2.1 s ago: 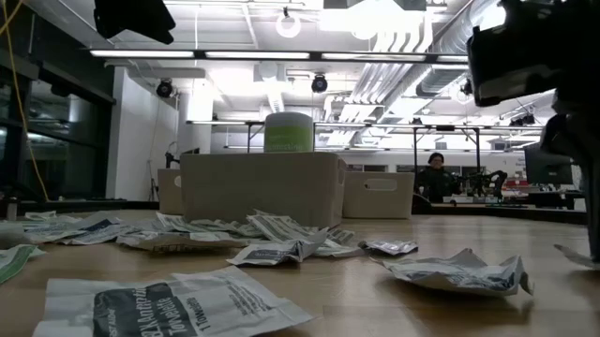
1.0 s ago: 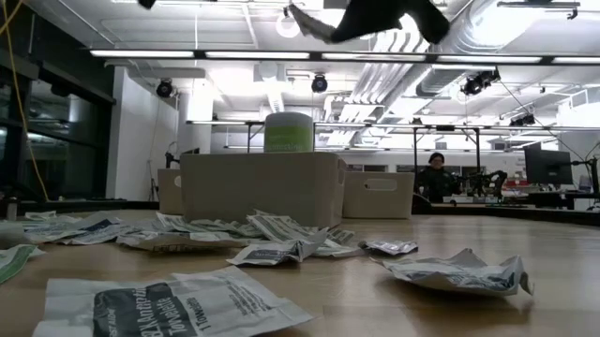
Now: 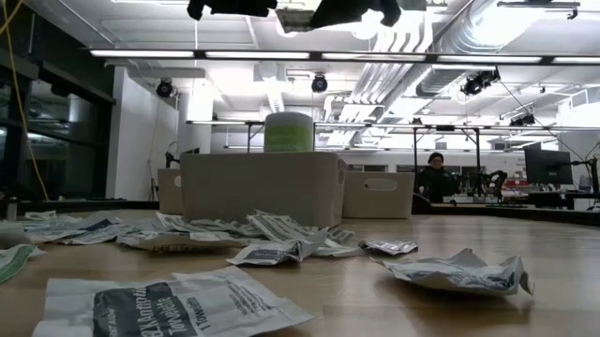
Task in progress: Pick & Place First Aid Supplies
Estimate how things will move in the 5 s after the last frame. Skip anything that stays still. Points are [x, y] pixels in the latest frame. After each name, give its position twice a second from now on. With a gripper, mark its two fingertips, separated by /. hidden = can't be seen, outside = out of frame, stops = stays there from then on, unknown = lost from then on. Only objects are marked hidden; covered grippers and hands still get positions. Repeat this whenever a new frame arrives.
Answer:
white wrapped bandage packet: [295, 20] [284, 10] [282, 7] [280, 5] [258, 44] [235, 83] [215, 122] [206, 146] hidden hidden hidden
robot's left gripper: [268, 12]/[276, 4] [268, 13]/[275, 5] [265, 14]/[273, 7] [271, 10]/[271, 10] [264, 21]/[264, 21] [236, 63]/[236, 63] [204, 124]/[204, 124] [196, 162]/[196, 162] [195, 178]/[197, 177] [182, 170]/[194, 169] [193, 132]/[203, 129]
robot's right gripper: [313, 23]/[313, 23] [298, 12]/[298, 12] [297, 6]/[297, 6] [294, 6]/[294, 6] [312, 13]/[312, 13] [338, 27]/[344, 31] [349, 50]/[360, 57] [356, 58]/[367, 64] [365, 67]/[375, 71] [367, 69]/[378, 73] [375, 75]/[385, 85]

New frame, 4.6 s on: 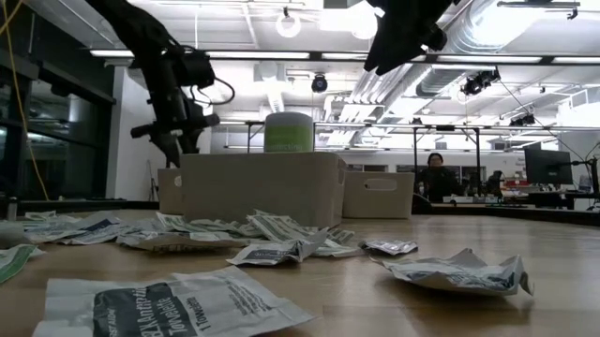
crumpled antiseptic towelette packet: [456, 273] [456, 273] [456, 273] [456, 273] [456, 273] [456, 273] [456, 273] [474, 265] [427, 217] [381, 109] [352, 99]
robot's left gripper: [181, 166]/[193, 165] [196, 127]/[206, 123] [198, 90]/[206, 83] [190, 67]/[196, 57] [183, 54]/[187, 40] [180, 50]/[184, 35] [180, 51]/[184, 37] stops
robot's right gripper: [368, 70]/[378, 74] [379, 80]/[388, 90] [405, 69]/[410, 90] outside/[422, 20] [524, 58]/[456, 92] [528, 207]/[448, 192] [560, 269]/[477, 245] [531, 272]/[529, 271] [477, 213]/[476, 213] [394, 95]/[394, 95] [355, 92]/[355, 92]

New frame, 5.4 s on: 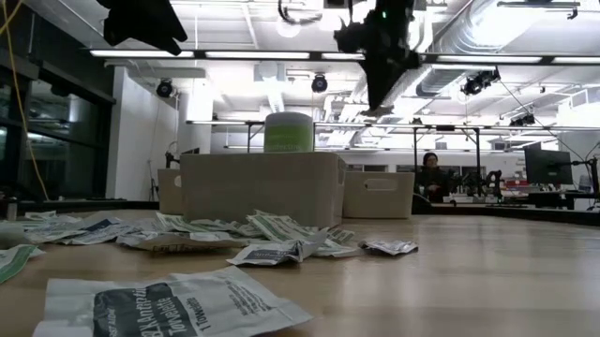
crumpled antiseptic towelette packet: [377, 112] [391, 167] hidden hidden hidden hidden hidden hidden hidden hidden hidden
robot's right gripper: [375, 108]/[375, 108] [393, 159]/[392, 159] [385, 172]/[385, 172] [382, 172]/[380, 172] [379, 156]/[375, 153] [378, 98]/[382, 109] [392, 67]/[391, 85] [443, 108]/[413, 117] [412, 194]/[383, 191] [425, 245]/[394, 237] [435, 255]/[424, 252]

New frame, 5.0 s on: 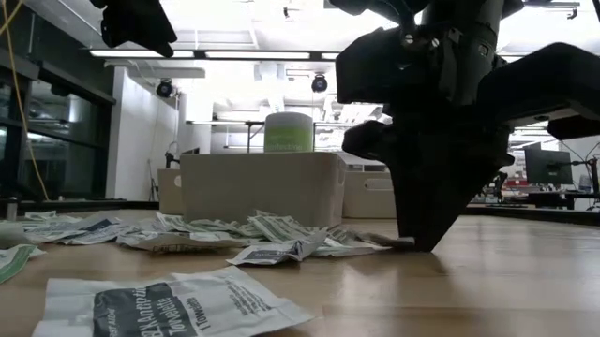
small foil ointment packet: [381, 240] [341, 157] [292, 116] hidden hidden hidden hidden hidden hidden hidden hidden
green and white wrapped bandage: [296, 227] [296, 227] [296, 227] [296, 227] [296, 227] [296, 227] [296, 227] [296, 227] [296, 227] [301, 228] [309, 229]
green and white wrapped bandage: [321, 242] [321, 242] [321, 242] [321, 242] [321, 242] [321, 242] [321, 242] [321, 242] [321, 242] [326, 243] [336, 244]
robot's right gripper: [435, 255]/[424, 252] [419, 208]/[419, 208] [288, 101]/[289, 101] [303, 138]/[303, 138] [309, 142]/[313, 146] [302, 123]/[317, 139] [313, 114]/[337, 131] [325, 161]/[355, 175] [333, 208]/[362, 214] [333, 221]/[363, 227] [349, 233]/[361, 235]

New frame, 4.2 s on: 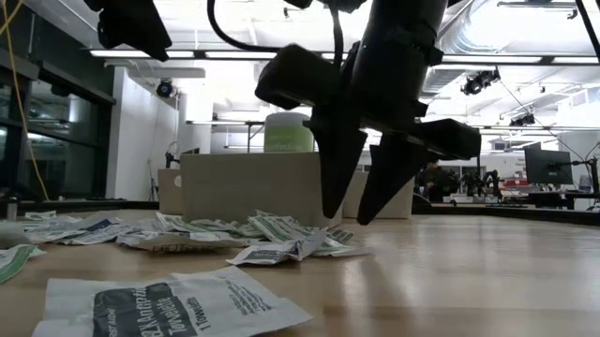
green and white wrapped bandage: [296, 227] [304, 229] [312, 230] [336, 203] [330, 128] hidden hidden hidden hidden hidden hidden
green and white wrapped bandage: [321, 242] [330, 243] [339, 244] [358, 242] [371, 246] stops
robot's left gripper: [167, 60]/[170, 47] [164, 62]/[167, 50] [164, 63]/[167, 50] [164, 61]/[167, 49] [182, 45]/[185, 29] outside outside outside outside outside outside
robot's right gripper: [335, 212]/[364, 218] [335, 230]/[363, 235] [359, 235]/[360, 235] [380, 187]/[380, 187] [373, 104]/[373, 104] [339, 13]/[339, 13] outside outside outside outside outside

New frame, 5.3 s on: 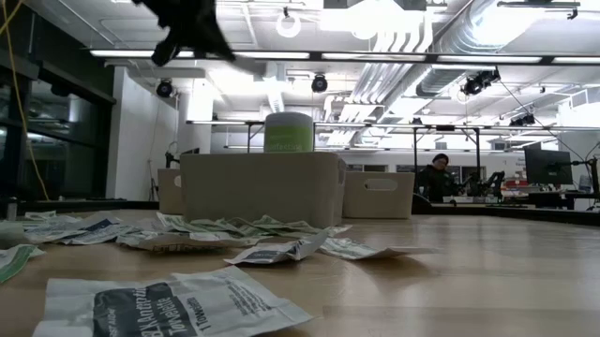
green and white wrapped bandage: [247, 65] [225, 130] hidden hidden hidden hidden hidden hidden hidden hidden hidden
robot's left gripper: [233, 61]/[234, 61] [216, 124]/[216, 124] [205, 165]/[205, 165] [200, 172]/[205, 170] [183, 159]/[194, 158] [197, 112]/[206, 107] [197, 76]/[204, 67] [182, 56]/[187, 45] [178, 47]/[183, 34] stops
robot's right gripper: outside outside outside outside/[366, 1] outside/[368, 3] outside/[376, 4] outside/[368, 2] [409, 48]/[372, 67] [414, 166]/[370, 163] [417, 209]/[375, 190] [428, 253]/[383, 226]

